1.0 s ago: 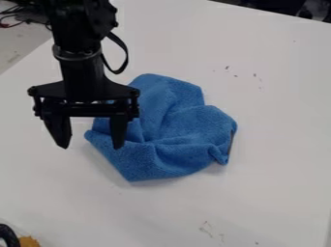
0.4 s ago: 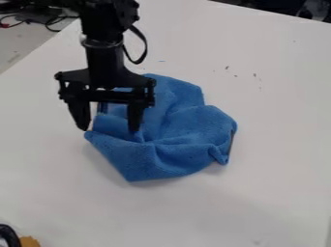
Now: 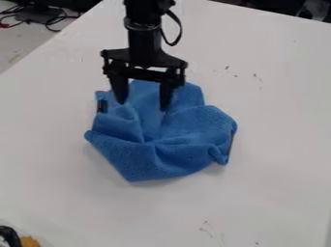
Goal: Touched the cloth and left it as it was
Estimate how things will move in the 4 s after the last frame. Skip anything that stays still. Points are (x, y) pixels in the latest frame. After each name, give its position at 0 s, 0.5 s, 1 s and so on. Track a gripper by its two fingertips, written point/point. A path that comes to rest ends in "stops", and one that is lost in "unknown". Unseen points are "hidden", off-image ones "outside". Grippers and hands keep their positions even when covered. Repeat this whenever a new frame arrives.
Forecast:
blue cloth: (161, 128) (161, 128) (161, 127) (166, 117) (165, 106) (158, 105) (152, 105) (150, 100) (148, 101)
black robot gripper: (122, 104)/(163, 110) (144, 102)/(178, 108) (150, 102)/(180, 106) (153, 91)/(182, 92) (147, 80)/(176, 81) (135, 80)/(165, 80) (123, 80)/(154, 80) (113, 56)/(146, 54) (120, 47)/(155, 45)

